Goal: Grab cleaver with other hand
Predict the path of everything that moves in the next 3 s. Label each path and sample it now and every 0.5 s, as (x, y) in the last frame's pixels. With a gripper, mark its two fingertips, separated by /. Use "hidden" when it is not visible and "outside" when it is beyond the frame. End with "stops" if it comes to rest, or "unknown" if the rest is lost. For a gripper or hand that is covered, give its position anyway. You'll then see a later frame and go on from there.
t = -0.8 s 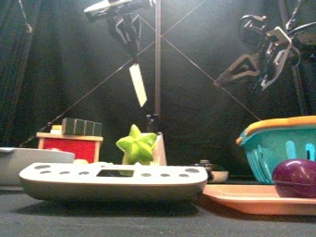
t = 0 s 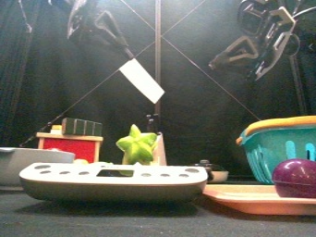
toy cleaver with white blade and black handle: (139, 77) (128, 71) (121, 60) (123, 52) (128, 53) (130, 54) (131, 54)
robot's left gripper: (118, 44)/(123, 36) (98, 47)/(92, 38) (89, 20)/(76, 8) (90, 16)/(76, 6) (97, 21)/(87, 11) (100, 21)/(91, 11) (101, 21)/(93, 11)
robot's right gripper: (216, 59)/(216, 59) (203, 38)/(201, 44) (187, 41)/(181, 61) (186, 38)/(180, 58) (179, 28)/(172, 51) (164, 34)/(160, 56) (156, 53)/(156, 66)

